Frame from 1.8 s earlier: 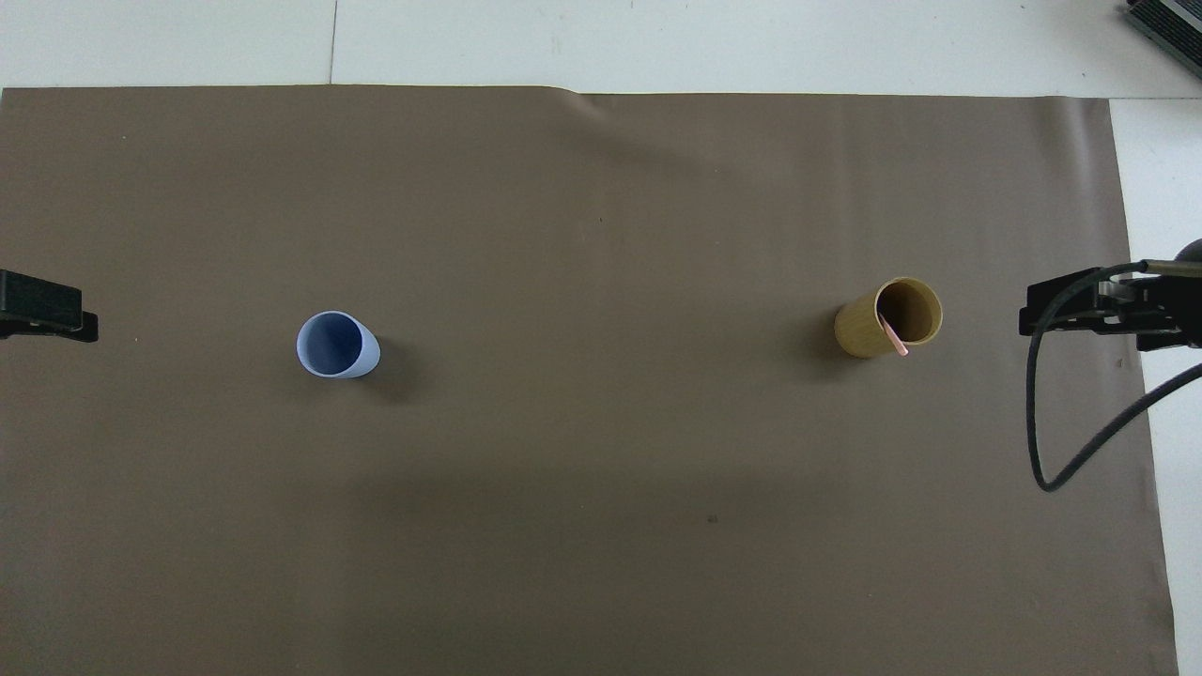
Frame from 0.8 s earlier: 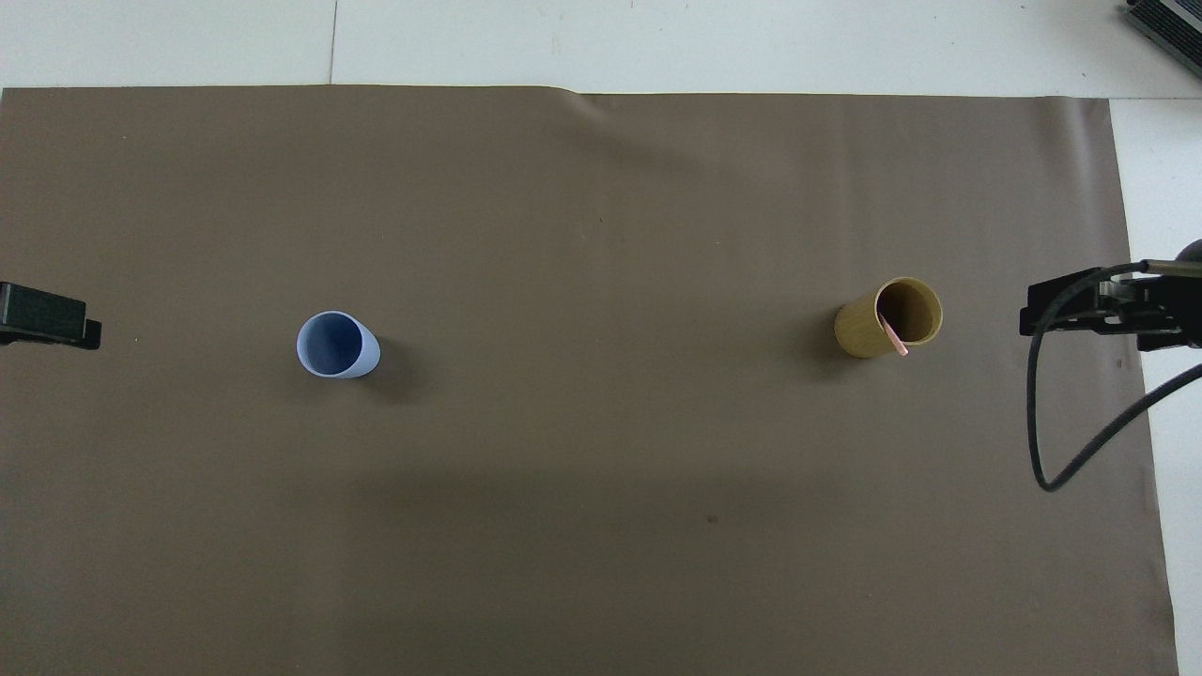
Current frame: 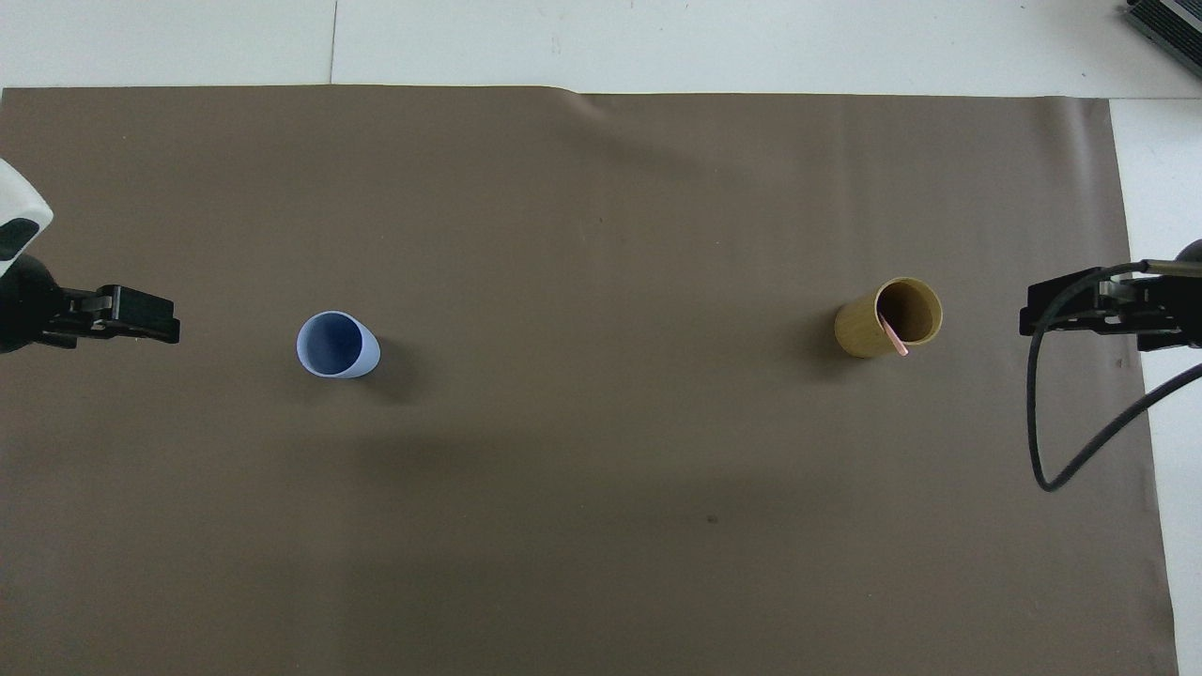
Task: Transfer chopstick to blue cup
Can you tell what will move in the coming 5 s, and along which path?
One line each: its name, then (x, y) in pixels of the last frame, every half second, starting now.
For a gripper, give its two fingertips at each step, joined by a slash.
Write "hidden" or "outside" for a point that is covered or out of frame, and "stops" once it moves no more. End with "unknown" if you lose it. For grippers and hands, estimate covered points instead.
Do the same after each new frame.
blue cup: (338, 346) (338, 346) (338, 346) (338, 346) (338, 346) (357, 312) (490, 327) (572, 346) (586, 356) stops
robot's left gripper: (164, 332)/(67, 338) (256, 346)/(170, 352) (312, 363)/(237, 369) (334, 356)/(265, 362) (313, 351)/(300, 353) (311, 320)/(308, 320) (479, 335)/(476, 336) (543, 344)/(539, 344) (554, 355)/(551, 355) (555, 361)/(552, 361) (562, 336)/(503, 343)
robot's right gripper: (1141, 335)/(1029, 321) (1141, 335)/(1029, 321) (1141, 335)/(1029, 321) (1141, 335)/(1030, 321) (1141, 335)/(1030, 321) (1141, 335)/(1030, 321) (1141, 335)/(1030, 321) (1142, 335)/(1030, 321) (1141, 334)/(1029, 321) (1117, 320)/(1010, 307) (1052, 318)/(955, 310)

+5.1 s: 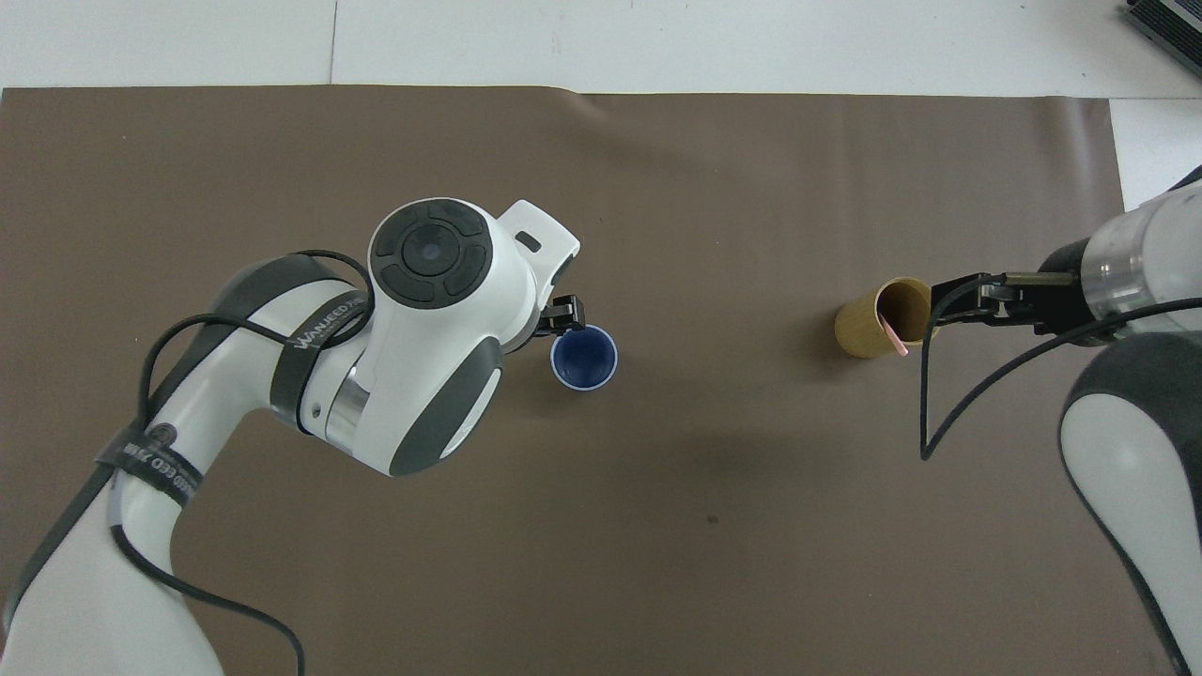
pink chopstick: (890, 332) (890, 332) (890, 332) (891, 330) (898, 321) (919, 318) (920, 321) (815, 345) (669, 344) hidden hidden
robot's left gripper: (555, 327)/(483, 337) (371, 313)/(280, 320) (191, 311)/(100, 309) (110, 308)/outside (95, 335)/outside (73, 360)/outside stops
robot's right gripper: (1036, 321)/(939, 313) (971, 330)/(883, 334) (935, 348)/(879, 353) (912, 348)/(896, 350) (933, 331)/(924, 332) (986, 334)/(976, 334) (990, 336)/(979, 335) (866, 361)/(856, 358) (703, 361)/(693, 357) (595, 363)/(586, 359) (592, 374)/(583, 370)

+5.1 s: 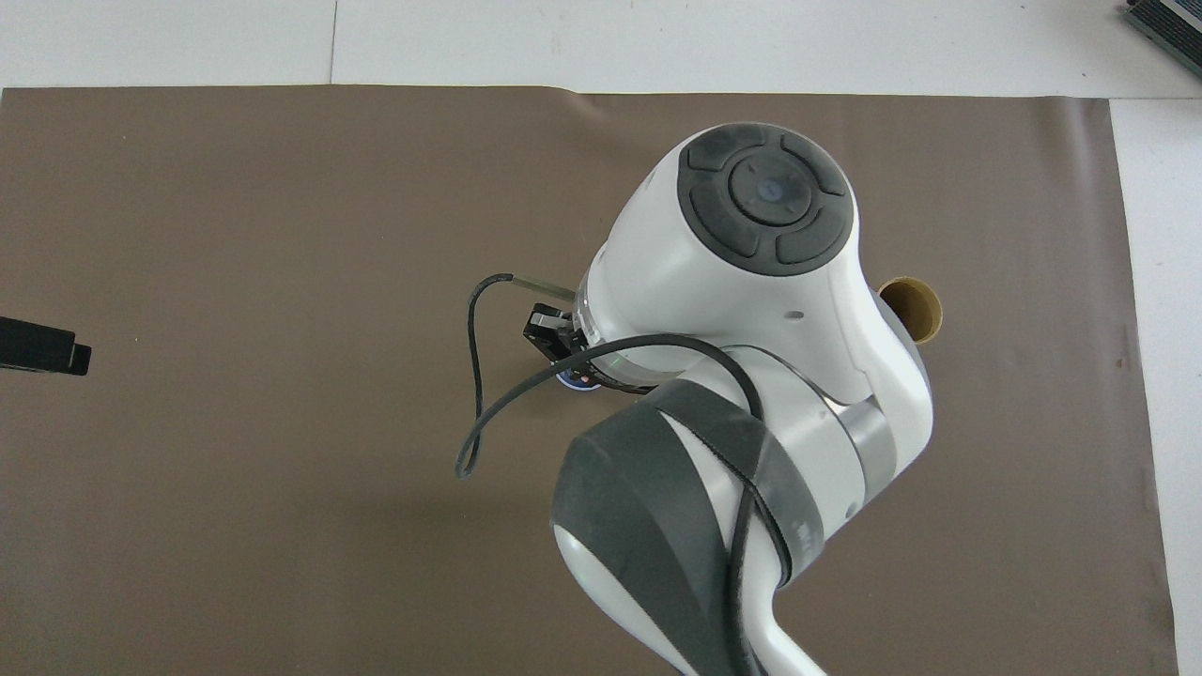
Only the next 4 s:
robot's right gripper: (591, 375)/(582, 371) (598, 388)/(590, 385) (597, 380)/(583, 374) (632, 370)/(568, 342) (791, 297)/(699, 273) (918, 333)/(817, 319) (992, 330)/(883, 310) (1034, 326)/(925, 311) (1102, 321)/(993, 306)

